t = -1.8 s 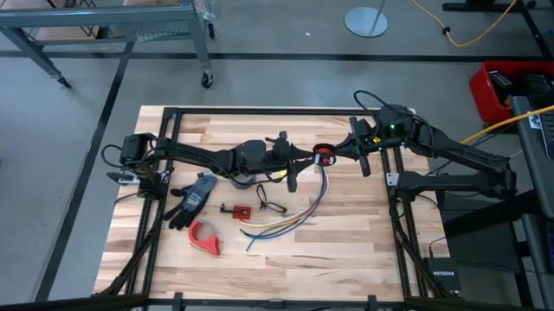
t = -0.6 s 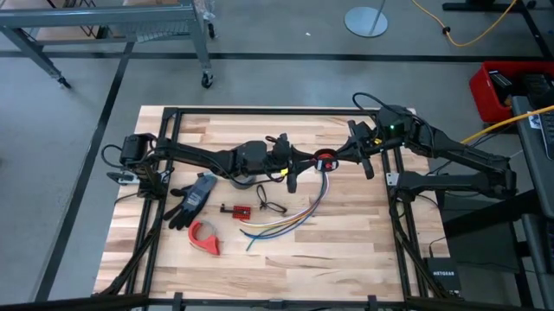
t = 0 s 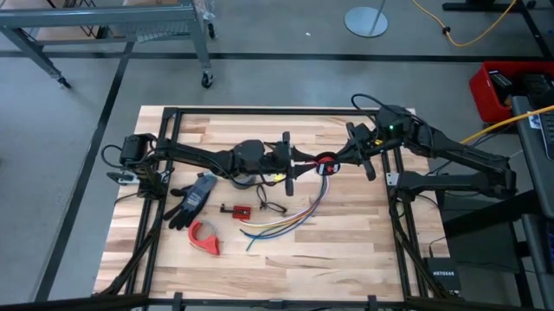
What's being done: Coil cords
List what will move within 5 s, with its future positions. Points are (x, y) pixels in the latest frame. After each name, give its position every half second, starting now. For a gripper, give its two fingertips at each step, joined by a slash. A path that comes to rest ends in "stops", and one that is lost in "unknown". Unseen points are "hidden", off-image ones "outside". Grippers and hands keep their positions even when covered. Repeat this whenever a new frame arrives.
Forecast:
red wire spool: (327, 163) (326, 166) (323, 163) (317, 157) (304, 137) (281, 128) (266, 124) (281, 144) (292, 174) (293, 179) (293, 159)
robot's left gripper: (318, 158)/(318, 163) (318, 163)/(319, 164) (318, 159)/(318, 159) (311, 153)/(311, 153) (298, 138)/(298, 138) (269, 117)/(269, 117) (256, 123)/(256, 123) (273, 147)/(273, 147) (287, 178)/(287, 178) (286, 192)/(286, 192) (288, 175)/(288, 175)
robot's right gripper: (331, 161)/(331, 161) (328, 164)/(328, 164) (330, 162)/(328, 159) (331, 164)/(328, 157) (330, 157)/(328, 150) (348, 138)/(349, 130) (361, 148)/(362, 141) (361, 145)/(363, 137) (352, 150)/(353, 143) (349, 154)/(351, 147) (343, 159)/(344, 152)

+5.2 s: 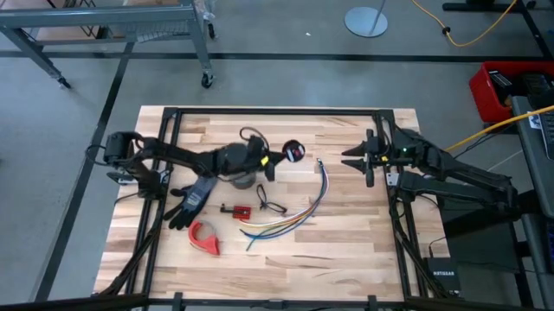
red wire spool: (293, 151) (279, 142) (265, 133) (264, 142) (261, 139) (263, 134) (265, 129) stops
robot's left gripper: (288, 158)/(288, 158) (273, 126)/(273, 126) (259, 137)/(259, 137) (258, 147)/(258, 147) (255, 145)/(255, 145) (252, 145)/(256, 144) (248, 147)/(251, 146) (240, 115)/(242, 117) (214, 123)/(215, 127) (230, 145)/(230, 149) (237, 158)/(237, 163)
robot's right gripper: (342, 161)/(342, 154) (341, 163)/(341, 156) (341, 163)/(341, 156) (341, 163)/(341, 156) (341, 163)/(341, 156) (341, 163)/(341, 156) (341, 162)/(342, 155) (359, 153)/(360, 145) (382, 145)/(385, 139) (379, 156)/(379, 149) (357, 161)/(357, 154)

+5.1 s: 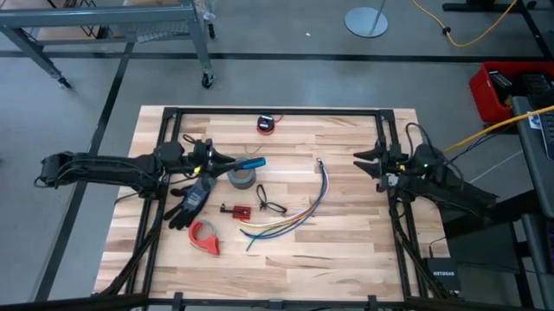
robot's left gripper: (237, 161)/(237, 166) (234, 167)/(235, 172) (232, 173)/(231, 178) (231, 182)/(230, 187) (231, 183)/(230, 187) (230, 183)/(229, 188) (225, 184)/(226, 189) (225, 184)/(226, 188) (224, 184)/(225, 188) (222, 183)/(223, 187) (220, 177)/(221, 181)
robot's right gripper: (355, 162)/(354, 155) (348, 168)/(348, 162) (346, 172)/(346, 166) (348, 181)/(346, 175) (343, 165)/(344, 160) (342, 157)/(344, 152) stops

